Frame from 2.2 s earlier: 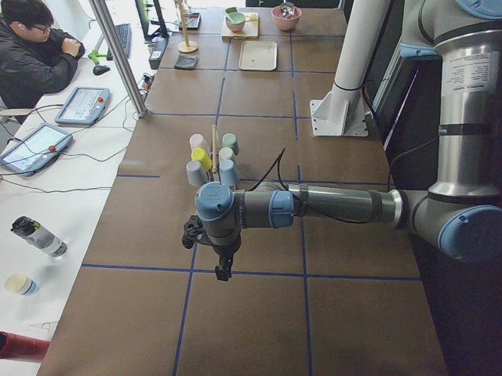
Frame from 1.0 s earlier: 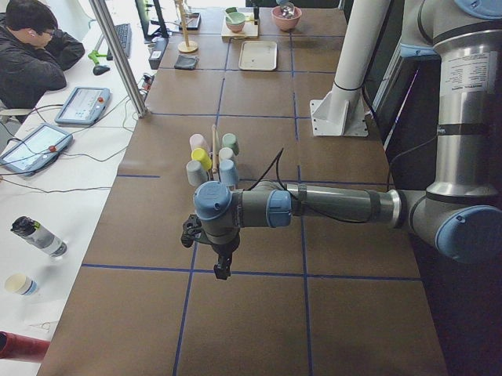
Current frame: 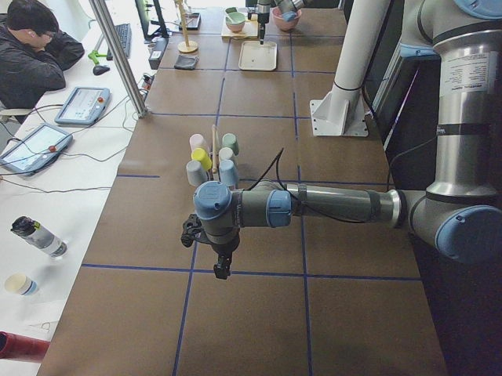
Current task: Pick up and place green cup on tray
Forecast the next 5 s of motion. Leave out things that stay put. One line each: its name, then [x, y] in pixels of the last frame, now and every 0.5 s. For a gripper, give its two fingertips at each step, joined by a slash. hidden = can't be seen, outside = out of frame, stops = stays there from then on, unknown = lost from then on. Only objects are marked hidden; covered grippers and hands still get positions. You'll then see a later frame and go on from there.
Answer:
cream rectangular tray: [258, 56] [258, 56] [258, 56] [256, 57] [248, 64] [239, 70] [236, 80] [242, 93] [249, 106] [253, 115] [253, 115]
robot's right gripper: [264, 45]/[264, 42] [265, 45]/[265, 42] [265, 44]/[265, 43] [264, 44]/[264, 44] [260, 42]/[260, 41] [250, 51]/[250, 51] [247, 74]/[248, 74] [257, 93]/[257, 93] [261, 98]/[261, 97] stops

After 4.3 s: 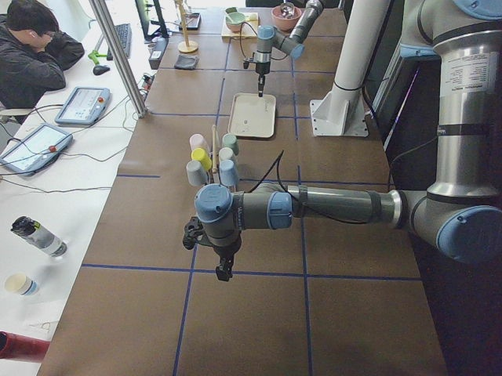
robot's left gripper: [229, 275]/[237, 247] [229, 275]/[237, 247] [229, 275]/[237, 247] [229, 275]/[237, 247] [229, 275]/[237, 247] [229, 275]/[237, 247] [228, 273]/[236, 245] [215, 263]/[225, 236] [195, 242]/[209, 218] [174, 189]/[194, 173] [174, 134]/[196, 127]
robot's right gripper: [261, 97]/[261, 97] [261, 97]/[261, 97] [261, 97]/[261, 95] [253, 88]/[255, 81] [249, 57]/[247, 49] [255, 26]/[251, 19] [268, 7]/[265, 0] [271, 4]/outside [270, 4]/outside stops

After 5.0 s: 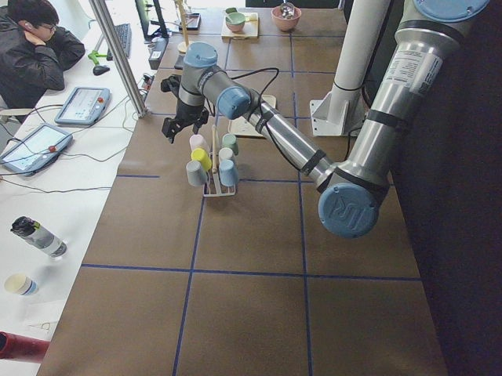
robot's left gripper: [174, 131]/[196, 124] [198, 99]/[220, 100] [215, 100]/[235, 111] [223, 106]/[239, 120] [227, 117]/[241, 130] [227, 125]/[240, 138] [227, 131]/[240, 144] [223, 137]/[236, 150] [221, 141]/[234, 154] [221, 145]/[234, 158] [221, 146]/[232, 157]

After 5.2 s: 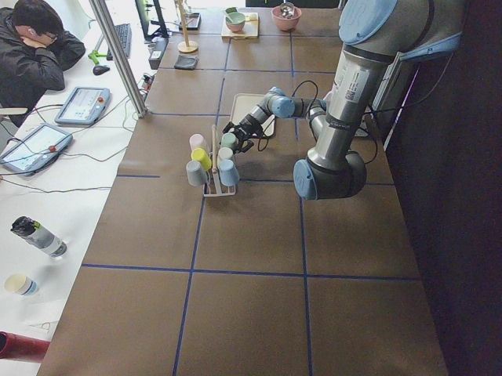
green cup: [229, 144] [229, 136] [229, 129] [231, 120] [236, 111] [241, 101] [240, 99] [239, 98] [239, 97] [240, 99] [241, 102]
robot's left gripper: [221, 146]/[231, 156] [220, 142]/[229, 152] [220, 135]/[230, 145] [222, 119]/[231, 130] [224, 111]/[236, 121] [229, 102]/[241, 107] [232, 93]/[242, 91] [228, 94]/[236, 87] [230, 103]/[238, 96] [233, 107]/[241, 101] [233, 106]/[241, 101]

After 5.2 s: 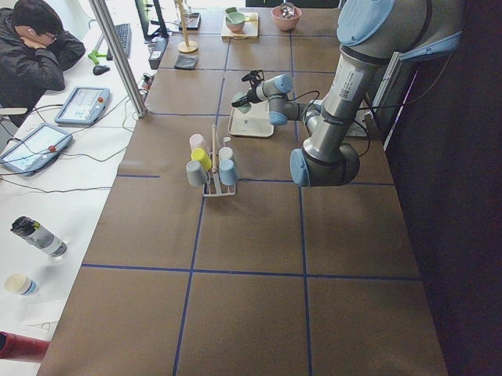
green cup: [242, 103] [243, 104] [245, 106] [245, 105] [246, 105] [246, 105] [247, 106] [247, 109] stops

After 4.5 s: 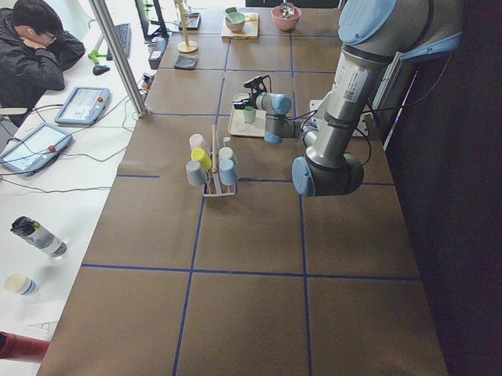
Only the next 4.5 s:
robot's left gripper: [235, 103]/[249, 95] [227, 102]/[242, 95] [223, 96]/[241, 93] [210, 104]/[231, 105] [195, 136]/[217, 134] [180, 197]/[199, 180] [189, 252]/[203, 227] [210, 272]/[220, 245] [227, 286]/[234, 258] [229, 287]/[236, 258]

